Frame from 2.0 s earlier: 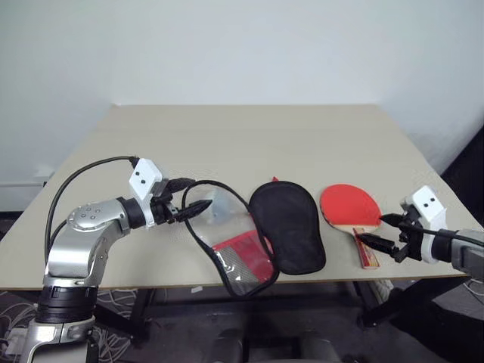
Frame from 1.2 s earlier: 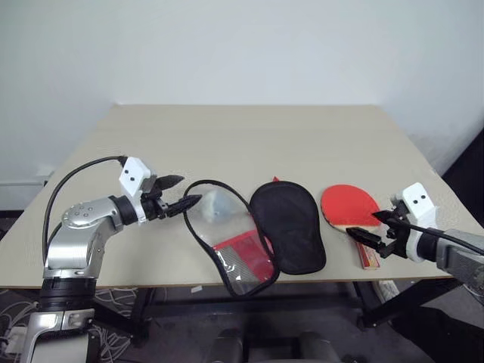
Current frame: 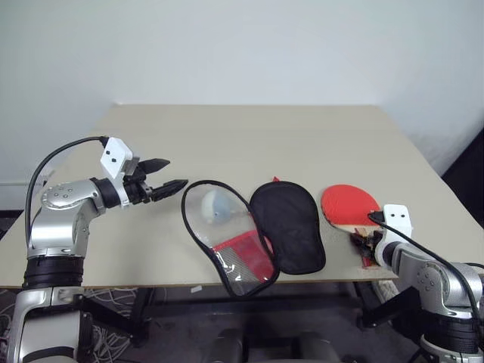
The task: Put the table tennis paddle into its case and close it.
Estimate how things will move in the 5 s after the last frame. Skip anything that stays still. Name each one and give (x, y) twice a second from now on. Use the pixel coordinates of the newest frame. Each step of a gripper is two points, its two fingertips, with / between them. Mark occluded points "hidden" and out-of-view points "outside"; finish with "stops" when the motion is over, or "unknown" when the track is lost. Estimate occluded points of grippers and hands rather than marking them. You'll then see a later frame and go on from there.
red table tennis paddle: (352, 217) (334, 190) (296, 193) (292, 201) (289, 210) stops
red and black paddle case: (256, 232) (253, 233) (252, 232) (254, 230) (255, 228) (259, 226) (270, 221) (280, 217) (287, 221) stops
left gripper: (170, 161)/(189, 181) (166, 159)/(185, 179) (164, 159)/(183, 178) (164, 160)/(183, 179) (163, 161)/(182, 180) (177, 166)/(193, 184) (216, 175)/(229, 191) (256, 183)/(264, 197) (278, 205)/(285, 216) (261, 241)/(269, 250) (268, 247)/(282, 260)
right gripper: (362, 233)/(351, 235) (348, 211)/(335, 214) (319, 214)/(307, 218) (311, 220)/(299, 224) (303, 227)/(291, 230) (311, 217)/(290, 222) (337, 196)/(311, 198) (363, 174)/(332, 174) (391, 159)/(359, 157) (373, 168)/(341, 166) (366, 170)/(334, 168)

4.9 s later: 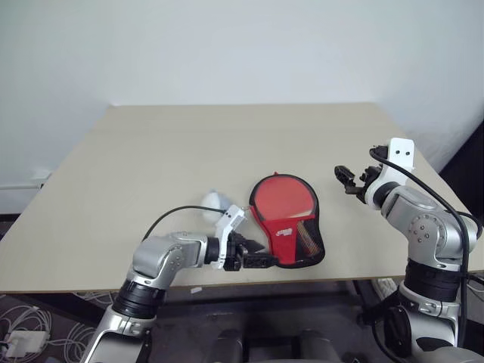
red table tennis paddle: (287, 209) (290, 209) (290, 208) (289, 211) (290, 234) (289, 237) stops
red and black paddle case: (287, 221) (290, 221) (291, 221) (290, 222) (289, 248) (289, 251) stops
blue and white plush zipper charm: (217, 208) (220, 209) (220, 209) (219, 210) (220, 218) stops
left gripper: (265, 247)/(279, 261) (277, 246)/(290, 255) (281, 244)/(290, 249) (275, 248)/(281, 253) (272, 279)/(277, 284) (259, 277)/(268, 288) (250, 265)/(262, 286) (280, 245)/(293, 273) (288, 241)/(299, 267) (290, 242)/(298, 262) (289, 246)/(295, 260)
right gripper: (367, 169)/(335, 168) (362, 171)/(330, 170) (358, 172)/(327, 170) (340, 204)/(325, 230) (334, 207)/(322, 236) (327, 206)/(315, 234) (321, 203)/(308, 231) (316, 174)/(299, 197) (305, 164)/(288, 187) (288, 159)/(272, 182) (263, 174)/(247, 195)

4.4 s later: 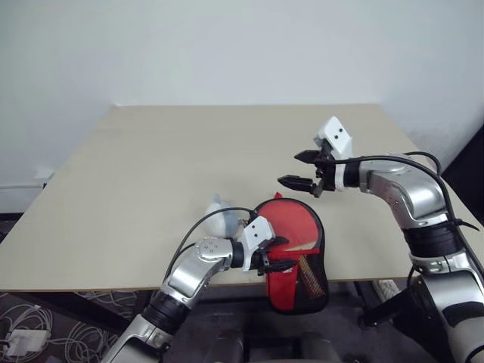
blue and white plush zipper charm: (222, 218) (221, 218) (220, 219) (219, 219) (224, 215) (225, 208) (223, 198) (234, 187) (256, 180) (281, 176) (300, 177)
left gripper: (290, 241)/(299, 262) (289, 245)/(296, 261) (289, 249)/(293, 259) (288, 252)/(290, 258) (289, 249)/(291, 255) (291, 247)/(293, 252) (291, 246)/(293, 250) stops
right gripper: (293, 157)/(277, 179) (268, 171)/(252, 192) (243, 186)/(227, 206) (219, 201)/(207, 217) (225, 200)/(218, 208) (226, 194)/(221, 200) (226, 185)/(220, 189) (233, 175)/(229, 178) (253, 169)/(248, 172) (278, 165)/(273, 167) (301, 166)/(296, 168)

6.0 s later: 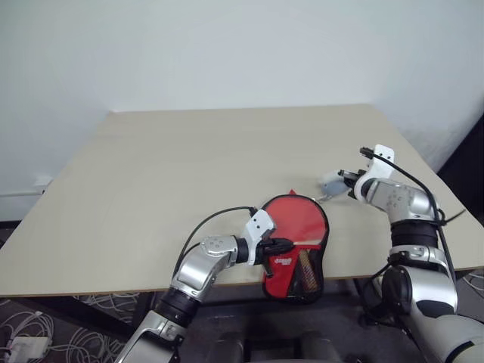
blue and white plush zipper charm: (334, 184) (343, 197) (344, 198) (346, 199) (346, 200) (347, 207) (346, 212) (346, 212) (348, 212) (357, 224) (364, 245)
left gripper: (293, 241)/(295, 246) (292, 241)/(294, 246) (290, 241)/(292, 245) (272, 216)/(275, 220) (281, 203)/(284, 208) (287, 214)/(289, 218) (290, 220)/(293, 225) stops
right gripper: (343, 173)/(338, 173) (355, 191)/(350, 191) (361, 170)/(345, 174) (355, 168)/(333, 175) (357, 178)/(337, 186) (357, 190)/(337, 200) (356, 198)/(335, 210) (352, 202)/(338, 211) (351, 204)/(343, 210) (359, 217)/(353, 222) (367, 238)/(361, 245)

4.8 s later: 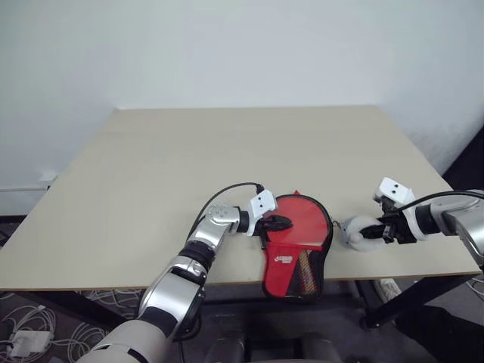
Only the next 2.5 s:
blue and white plush zipper charm: (362, 233) (365, 267) (368, 303) (369, 316) (346, 276) (297, 312)
left gripper: (291, 220)/(293, 225) (290, 220)/(292, 225) (289, 220)/(291, 225) (287, 218)/(290, 223) (270, 202)/(276, 213) (211, 177)/(229, 197)
right gripper: (365, 226)/(359, 232) (368, 261)/(362, 268) (371, 299)/(365, 307) (371, 307)/(367, 321) (336, 239)/(334, 270) (329, 196)/(315, 216)

